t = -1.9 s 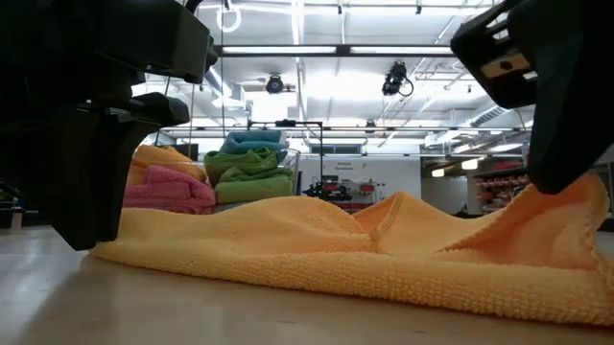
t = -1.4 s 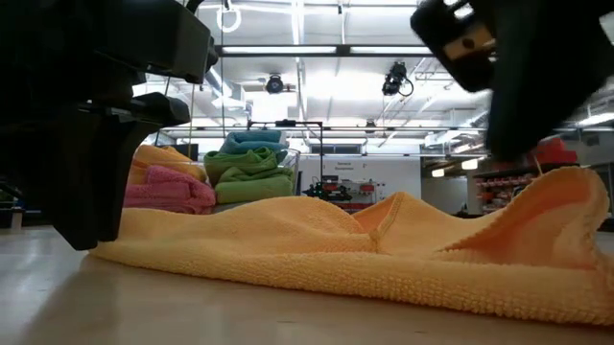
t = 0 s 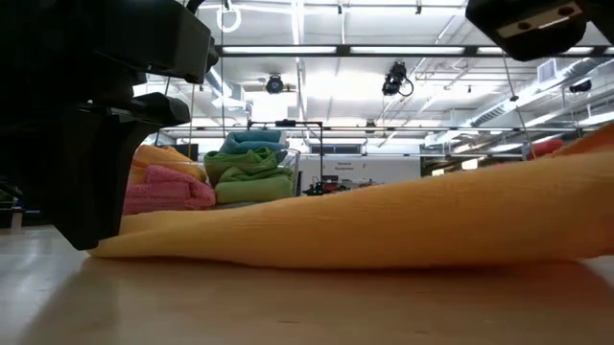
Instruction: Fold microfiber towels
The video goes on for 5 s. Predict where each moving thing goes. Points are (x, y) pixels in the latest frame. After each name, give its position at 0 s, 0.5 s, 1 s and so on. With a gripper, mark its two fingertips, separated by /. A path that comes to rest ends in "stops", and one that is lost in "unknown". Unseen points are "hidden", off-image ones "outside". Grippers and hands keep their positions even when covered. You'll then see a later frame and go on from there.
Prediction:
orange microfiber towel: (403, 218) (406, 218) (410, 218) (410, 218) (400, 217) (391, 222) (387, 235) (382, 249) (379, 257) stops
robot's left gripper: (108, 242)/(89, 249) (111, 241)/(93, 247) (101, 244)/(99, 245) (83, 257)/(83, 257) (68, 256)/(65, 257) (39, 259)/(38, 260) (30, 260)/(29, 261) (28, 260)/(20, 264) (29, 261)/(21, 265) stops
robot's right gripper: outside outside outside outside outside outside outside/(554, 159) (394, 200)/(364, 184) (350, 232)/(326, 212) (362, 261)/(356, 255) (395, 203)/(388, 199)

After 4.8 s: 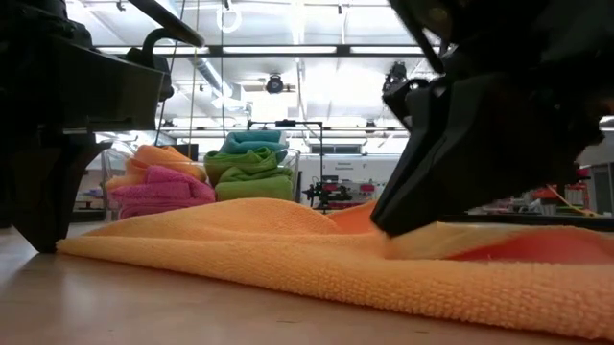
orange microfiber towel: (379, 257) (375, 254) (359, 242) (363, 250) (365, 253) (365, 253) (365, 253) (365, 251) (365, 250) (364, 255) (361, 254)
robot's left gripper: (29, 262)/(25, 263) (30, 261)/(24, 264) (28, 262)/(18, 265) (31, 260)/(5, 270) outside (92, 216)/(71, 222) (101, 225)/(84, 230) (93, 259)/(80, 265) (78, 276)/(68, 281) (70, 277)/(61, 282) (69, 273)/(58, 278)
robot's right gripper: (377, 236)/(370, 232) (464, 196)/(457, 193) (527, 251)/(517, 244) (572, 233)/(537, 218) (465, 105)/(447, 103) (391, 174)/(381, 170) (341, 229)/(340, 215) (342, 221)/(342, 221) (356, 214)/(357, 214) (374, 219)/(375, 217) (291, 142)/(297, 142)

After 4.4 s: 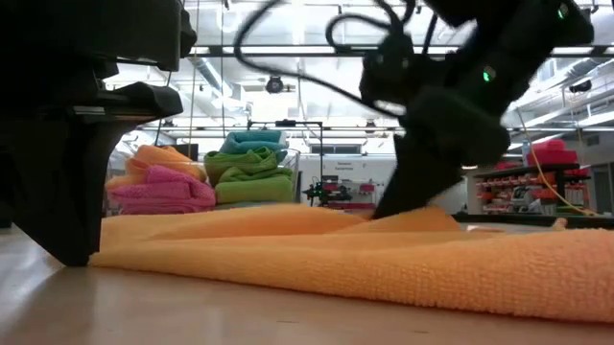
robot's left gripper: (70, 279)/(61, 283) (68, 274)/(59, 278) (68, 273)/(62, 276) (82, 269)/(78, 271) stops
robot's right gripper: (383, 234)/(383, 232) (305, 147)/(309, 148) (265, 202)/(270, 200) (277, 196)/(270, 199) (245, 139)/(242, 144) (177, 184)/(184, 184) (231, 174)/(212, 183) (200, 164)/(196, 158) (202, 196)/(200, 183) (206, 224)/(205, 203) (212, 223)/(212, 214)

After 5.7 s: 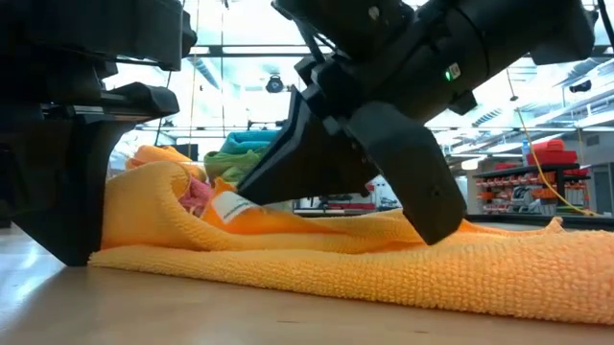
orange microfiber towel: (355, 253) (355, 254) (353, 249) (350, 244) (335, 253) (330, 259) (328, 259) (326, 259) (324, 260) stops
robot's left gripper: (86, 266)/(77, 271) (84, 267)/(78, 270) (83, 267)/(78, 270) (70, 268)/(64, 272) (44, 254)/(33, 258) (50, 253)/(41, 256) (54, 252)/(47, 255) (51, 252)/(45, 254) (40, 254)/(32, 257) (7, 227)/outside (155, 178)/(141, 185)
robot's right gripper: (234, 196)/(235, 189) (244, 220)/(244, 217) (246, 194)/(246, 193) (241, 167)/(241, 167) (241, 177)/(241, 177) (229, 182)/(229, 182) (226, 181)/(226, 180) (227, 184)/(229, 178) (265, 155)/(262, 153) (365, 130)/(337, 138) (399, 200)/(377, 198)

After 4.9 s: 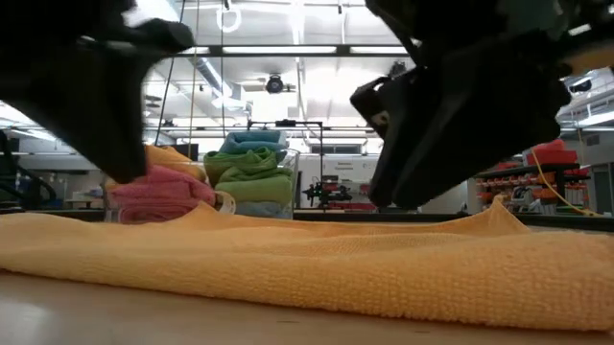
orange microfiber towel: (321, 262) (321, 262) (321, 262) (321, 262) (321, 262) (319, 260) (305, 254) (302, 257) stops
robot's left gripper: (126, 179)/(115, 184) (212, 194)/(197, 203) (214, 195)/(197, 204) (218, 202)/(204, 209) (210, 225)/(198, 230) (190, 223)/(189, 223) (168, 192)/(167, 192) (186, 205)/(181, 208) (194, 190)/(175, 200) (189, 201)/(156, 211) (175, 239)/(143, 254)
robot's right gripper: (390, 193)/(367, 191) (438, 189)/(409, 182) (439, 187)/(410, 180) (432, 178)/(404, 172) (428, 172)/(400, 166) (427, 171)/(399, 166) (426, 169)/(398, 164) (397, 175)/(380, 167) (369, 190)/(360, 183) (406, 221)/(395, 213) (438, 210)/(426, 204)

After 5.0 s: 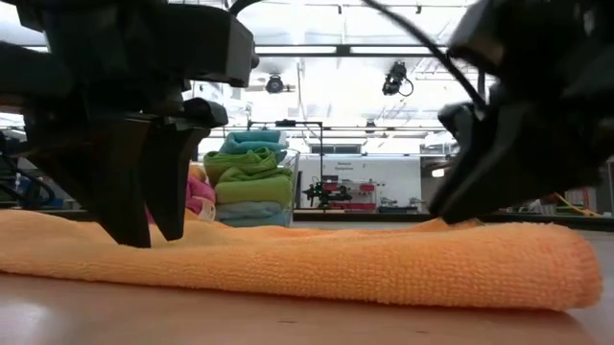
orange microfiber towel: (301, 257) (297, 256) (298, 257) (298, 257) (298, 257) (303, 256) (337, 257) (367, 244) (403, 240) (439, 236) (427, 227)
robot's left gripper: (175, 239)/(143, 254) (176, 225)/(147, 237) (164, 213)/(136, 223) (135, 214)/(103, 225) (133, 214)/(102, 225) (132, 215)/(102, 225) (131, 210)/(103, 219) (148, 182)/(119, 189) (137, 183)/(107, 189) (137, 180)/(106, 187) (154, 216)/(132, 226)
robot's right gripper: (438, 210)/(426, 204) (450, 226)/(438, 219) (514, 232)/(468, 207) (535, 253)/(470, 212) (508, 269)/(453, 231) (473, 281)/(447, 263) (529, 233)/(527, 232) outside outside (576, 69)/(575, 69) (419, 113)/(419, 113)

